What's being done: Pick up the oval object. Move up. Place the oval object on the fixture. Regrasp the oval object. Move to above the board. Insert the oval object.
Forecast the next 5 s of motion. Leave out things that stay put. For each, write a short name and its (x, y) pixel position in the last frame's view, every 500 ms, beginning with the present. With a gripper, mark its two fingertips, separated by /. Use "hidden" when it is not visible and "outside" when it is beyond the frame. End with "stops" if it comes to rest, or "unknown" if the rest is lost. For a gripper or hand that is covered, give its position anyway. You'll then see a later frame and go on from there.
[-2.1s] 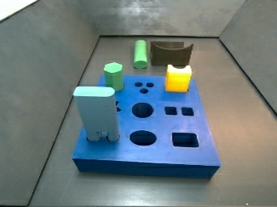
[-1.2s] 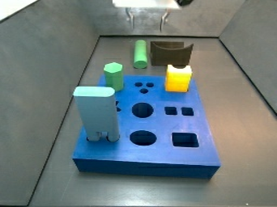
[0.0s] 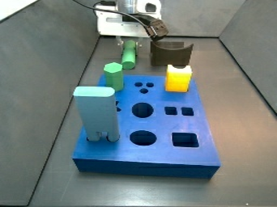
green oval peg: (129, 54) (129, 55) (130, 49) (130, 43) (130, 31) (129, 12) (135, 1) (150, 0) (165, 0) (175, 0) (177, 0)
gripper: (136, 55)/(125, 54) (136, 55)/(125, 55) (137, 55)/(127, 54) (137, 45)/(127, 45) (138, 34)/(127, 33) (138, 14)/(126, 14) outside outside (170, 1)/(157, 2) (183, 5)/(169, 7) (183, 5)/(170, 6)

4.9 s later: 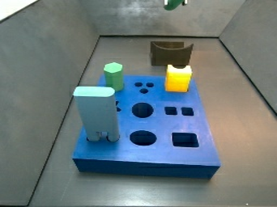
green oval peg: (177, 0) (177, 0) (177, 15) (175, 35) (174, 45) stops
gripper: (183, 5)/(170, 6) (184, 6)/(170, 6) (180, 30)/(168, 30) (178, 50)/(167, 49) (188, 41)/(162, 41) (193, 21)/(164, 21) (180, 20)/(151, 19) (163, 19)/(135, 18) (150, 41)/(122, 37) (147, 48)/(124, 39) (145, 50)/(128, 34)

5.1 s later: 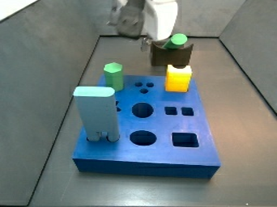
green oval peg: (174, 45) (174, 45) (174, 45) (174, 45) hidden hidden hidden hidden hidden (174, 37) (176, 17)
gripper: (144, 50)/(129, 33) (142, 51)/(134, 28) (137, 50)/(138, 23) (134, 50)/(138, 22) (135, 50)/(137, 22) (144, 49)/(145, 21) (156, 50)/(157, 21) (164, 50)/(165, 22) (171, 50)/(172, 22) (174, 37)/(174, 24) (175, 16)/(175, 3)

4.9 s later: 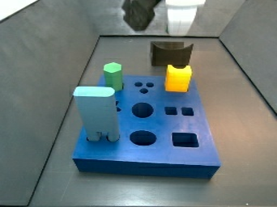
green oval peg: (176, 21) (175, 2) (175, 0) hidden (138, 0) (127, 0) (127, 3) (131, 5) (133, 10) (135, 26) (137, 39)
gripper: (175, 20)/(175, 6) outside outside outside outside outside outside outside outside outside (150, 4)/outside

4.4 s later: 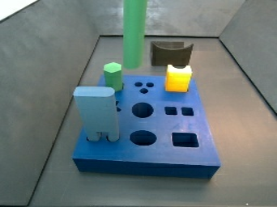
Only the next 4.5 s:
green oval peg: (135, 23) (136, 36) (138, 49) (140, 61) (142, 81) (155, 92) (149, 95) (146, 90) (141, 87) (140, 92)
blue board with holes: (146, 125) (146, 125) (146, 125) (146, 125) (146, 125) (146, 125) (147, 125) (151, 120) (150, 116) (150, 116)
light blue two-pronged peg: (97, 112) (97, 112) (97, 112) (97, 112) (97, 112) (97, 112) (97, 112) (104, 107) (106, 103) (105, 103)
green hexagonal peg: (113, 76) (113, 76) (113, 76) (113, 76) (113, 76) (113, 76) (113, 76) (117, 74) (118, 70) hidden
yellow arch peg: (178, 79) (178, 79) (178, 79) (178, 79) (178, 79) (178, 79) (178, 78) (180, 75) (179, 72) (179, 72)
gripper: outside outside (147, 24)/(126, 17) (142, 45)/(130, 36) (135, 69)/(134, 58) (153, 78)/(154, 67) (134, 81)/(137, 69) (131, 77)/(134, 66) (117, 76)/(122, 65) (120, 82)/(123, 69)

